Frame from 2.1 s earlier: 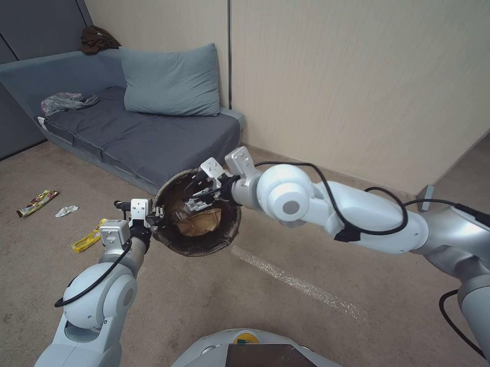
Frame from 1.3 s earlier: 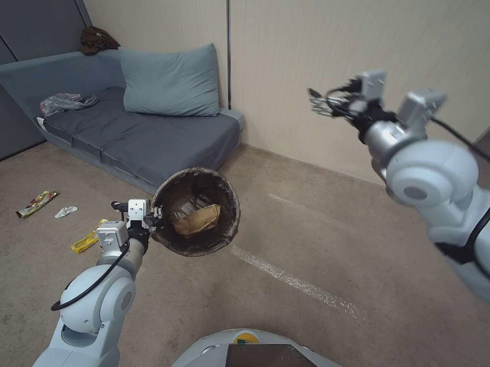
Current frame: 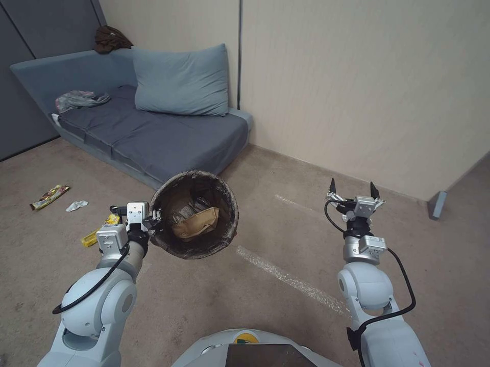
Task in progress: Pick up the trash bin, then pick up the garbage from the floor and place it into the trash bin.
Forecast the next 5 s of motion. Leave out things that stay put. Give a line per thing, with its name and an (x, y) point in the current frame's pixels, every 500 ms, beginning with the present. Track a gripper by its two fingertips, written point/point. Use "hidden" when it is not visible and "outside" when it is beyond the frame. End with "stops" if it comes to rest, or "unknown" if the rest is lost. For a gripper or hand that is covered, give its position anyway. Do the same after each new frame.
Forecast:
yellow snack wrapper: (101, 230) (135, 212) hidden (220, 189) (252, 191) (292, 194) (298, 196) (302, 209) (312, 239) (321, 268) (327, 286)
crumpled white tissue: (77, 206) (119, 186) (164, 170) (204, 163) (246, 163) (289, 164) (295, 167) (299, 176) (305, 195) (312, 215) (316, 226)
plastic bottle with green label: hidden (24, 319) (74, 272) hidden hidden hidden hidden hidden hidden hidden (192, 306)
robot's right gripper: (376, 181)/(338, 177) (371, 184)/(334, 179) (368, 186)/(331, 182) (366, 187)/(330, 182) (364, 187)/(329, 183) (361, 191)/(326, 186) (364, 190)/(328, 186) (360, 190)/(325, 186) (360, 189)/(325, 185) (357, 191)/(323, 187) (365, 194)/(331, 192)

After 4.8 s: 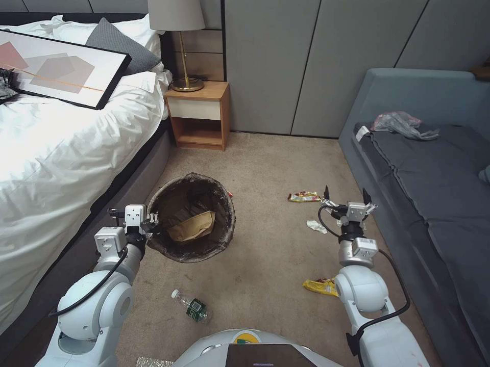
robot's right gripper: (366, 188)/(330, 185) (341, 201)/(313, 202) (326, 223)/(302, 225) (319, 246)/(296, 252) (318, 257)/(295, 265) (315, 274)/(292, 283) (324, 283)/(302, 293) (327, 282)/(306, 292) (327, 283)/(306, 293) (323, 285)/(307, 293) (313, 285)/(309, 287)

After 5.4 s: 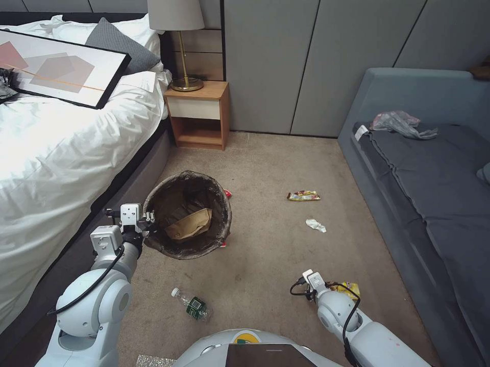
yellow snack wrapper: (335, 289) (333, 285) (333, 285) (333, 285) (333, 285) (333, 285) (333, 285) (333, 286) (333, 287) (328, 270) (319, 229)
robot's right gripper: (311, 284)/(311, 284) (309, 280)/(309, 280) (315, 273)/(302, 279) (323, 293)/(296, 291) (342, 296)/(316, 281) (345, 296)/(319, 279) (345, 304)/(321, 285) (342, 304)/(318, 285) (338, 301)/(322, 289) (329, 292)/(325, 290) (325, 270)/(325, 270)

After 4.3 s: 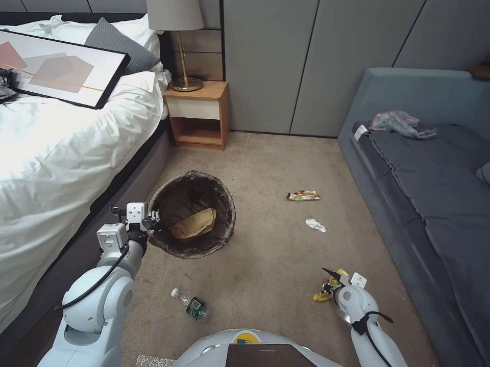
yellow snack wrapper: (332, 286) (323, 245) (314, 205) (299, 174) (261, 183) (223, 192) (193, 201) (197, 208) (198, 216) (197, 219) (198, 220)
robot's right gripper: (332, 296)/(323, 289) (327, 288)/(327, 287) (326, 231)/(326, 230) (299, 165)/(299, 165) (254, 151)/(253, 151) (203, 186)/(203, 186) (187, 204)/(186, 205) (201, 194)/(185, 203) (213, 184)/(187, 197) (242, 144)/(213, 152) (371, 139)/(335, 139)

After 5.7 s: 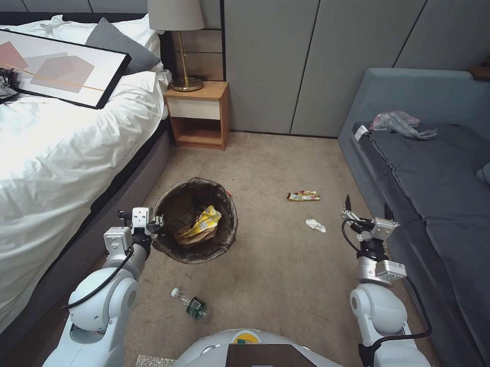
crumpled white tissue: (316, 226) (316, 226) (316, 226) (316, 226) (317, 229) (321, 242) (327, 259) (332, 275) stops
plastic bottle with green label: (192, 306) (192, 306) (192, 306) (192, 306) (191, 313) (185, 331) (176, 351) (157, 362) (144, 364) stops
robot's right gripper: (388, 203)/(351, 195) (384, 202)/(347, 194) (379, 201)/(343, 193) (376, 201)/(341, 194) (374, 201)/(340, 194) (370, 200)/(336, 193) (369, 200)/(335, 193) (363, 201)/(330, 197) (342, 223)/(316, 222) (338, 240)/(314, 240) (341, 250)/(317, 251)

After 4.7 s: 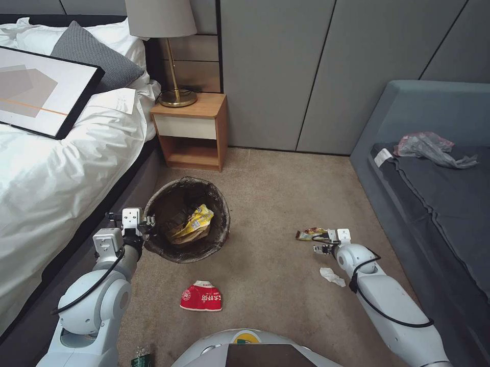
trash bin with dark liner: (187, 219) (187, 219) (187, 219) (187, 219) (188, 219) (191, 220) (195, 222) (198, 223) (198, 222) stops
yellow snack wrapper: (194, 222) (194, 222) (194, 222) (194, 222) (194, 222) (198, 224) (202, 225) stops
crumpled white tissue: (332, 277) (332, 277) (332, 277) (332, 277) (332, 277) (315, 231) (299, 184) (271, 168) (226, 196) (193, 214) (200, 228)
brown paper bag: (190, 229) (190, 229) (190, 229) (190, 229) (191, 229) (194, 231) (198, 232) stops
robot's left gripper: (154, 206)/(154, 206) (154, 206)/(154, 206) (154, 206)/(154, 206) (154, 206)/(154, 206) (154, 206)/(154, 206) (154, 206)/(154, 206) (161, 207)/(161, 207) (170, 209)/(170, 209) stops
robot's right gripper: (339, 243)/(315, 243) (340, 260)/(316, 261) (343, 275)/(318, 277) (337, 276)/(323, 277) (330, 278)/(328, 278) (337, 268)/(337, 268) (311, 170)/(311, 170) (258, 156)/(258, 157) (195, 209)/(195, 210) (194, 215)/(193, 215) (211, 187)/(200, 197)

